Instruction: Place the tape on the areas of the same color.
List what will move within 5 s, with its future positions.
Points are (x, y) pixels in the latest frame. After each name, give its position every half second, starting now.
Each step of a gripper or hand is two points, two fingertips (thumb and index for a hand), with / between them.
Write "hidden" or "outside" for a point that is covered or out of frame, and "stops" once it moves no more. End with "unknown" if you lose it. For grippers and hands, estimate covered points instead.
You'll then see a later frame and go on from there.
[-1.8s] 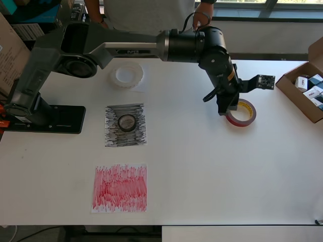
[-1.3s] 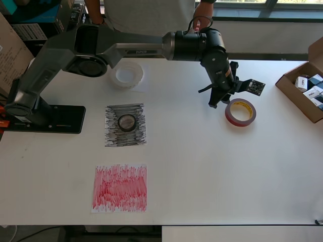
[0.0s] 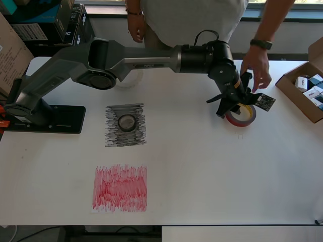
red tape roll: (240, 112) (217, 109) (188, 115) stops
hand on the left: (142, 39)/(140, 42) (150, 26)/(149, 29) (149, 25)/(148, 28) (148, 28)/(147, 32) (148, 32)/(147, 35) (155, 41)/(152, 45) (161, 47)/(158, 51) stops
hand on the right: (242, 77)/(253, 92) (217, 87)/(221, 98) (184, 92)/(190, 100) (199, 75)/(204, 83) (215, 58)/(218, 66) (235, 56)/(237, 62) (244, 55)/(246, 61) (243, 57)/(248, 62) stops
robot's right gripper: (242, 103)/(239, 108) (244, 102)/(241, 108) (233, 113)/(230, 119) (237, 106)/(234, 111) (242, 96)/(239, 102) (241, 108)/(238, 115) (249, 93)/(246, 100) (246, 58)/(243, 67) (210, 58)/(208, 67) (167, 98)/(164, 104) (152, 111)/(149, 117)

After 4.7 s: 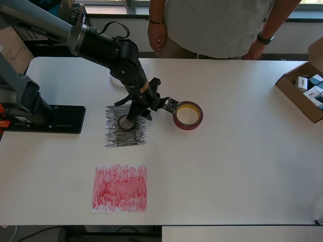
red tape roll: (188, 115) (188, 115) (188, 115) (188, 115) (188, 115) (188, 114) (187, 111) (187, 108) (177, 136) (152, 183) (137, 186)
hand on the left: (159, 47)/(157, 52) (159, 47)/(157, 52) (160, 45)/(157, 50) (159, 45)/(157, 50) (159, 46)/(157, 51) (153, 44)/(150, 49) (135, 39)/(133, 43) (118, 33)/(116, 37) (98, 16)/(97, 25) (80, 32)/(78, 36) outside
hand on the right: (242, 58)/(246, 62) (242, 58)/(246, 62) (242, 57)/(246, 62) (242, 58)/(246, 62) (242, 58)/(246, 62) (237, 56)/(240, 60) (222, 51)/(226, 56) (208, 47)/(211, 52) (163, 35)/(168, 39) (148, 35)/(154, 41) (129, 30)/(135, 35)
robot's right gripper: (155, 108)/(152, 114) (161, 108)/(157, 114) (177, 108)/(173, 113) (179, 112)/(174, 117) (183, 114)/(179, 119) (181, 117)/(177, 121) (180, 122)/(177, 125) (180, 118)/(178, 121) (171, 137)/(169, 140) (143, 201)/(140, 204) (130, 200)/(128, 204)

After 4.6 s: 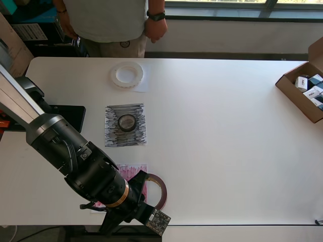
red tape roll: (147, 193) (134, 184) (122, 176) (117, 178) (118, 187) stops
hand on the left: (77, 37)/(74, 40) outside outside outside outside outside outside (47, 50)/(44, 56) (47, 48)/(45, 55) outside (51, 51)/(51, 57)
hand on the right: (146, 36)/(153, 42) (125, 29)/(131, 33) (103, 21)/(109, 23) (97, 22)/(103, 24) (102, 28)/(108, 32) (111, 33)/(117, 37) (122, 36)/(127, 40) (133, 39)/(137, 43) (134, 41)/(139, 45) (137, 38)/(142, 42) (138, 39)/(143, 43)
robot's right gripper: (141, 207)/(139, 211) (124, 195)/(123, 199) (111, 184)/(110, 188) (106, 191)/(104, 195) (112, 205)/(110, 208) (114, 201)/(112, 205) (116, 199)/(114, 203) (117, 197)/(113, 205) (128, 201)/(124, 210) (179, 96)/(178, 103) (128, 11)/(128, 11)

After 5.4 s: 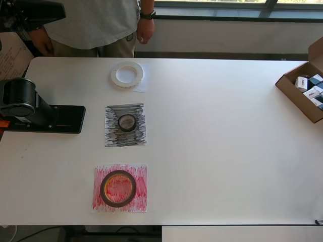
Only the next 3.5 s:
hand on the right: (138, 39)/(143, 44) (138, 40)/(142, 44) (137, 41)/(142, 45) (137, 41)/(142, 46) (138, 42)/(143, 47) (137, 42)/(142, 47) (122, 41)/(128, 45) (100, 40)/(106, 43)
robot's right gripper: (66, 10)/(66, 10) (42, 28)/(42, 28) (68, 47)/(68, 47) (64, 44)/(64, 44) (66, 45)/(66, 46) (66, 45)/(66, 46) (79, 60)/(79, 60) (89, 80)/(89, 80)

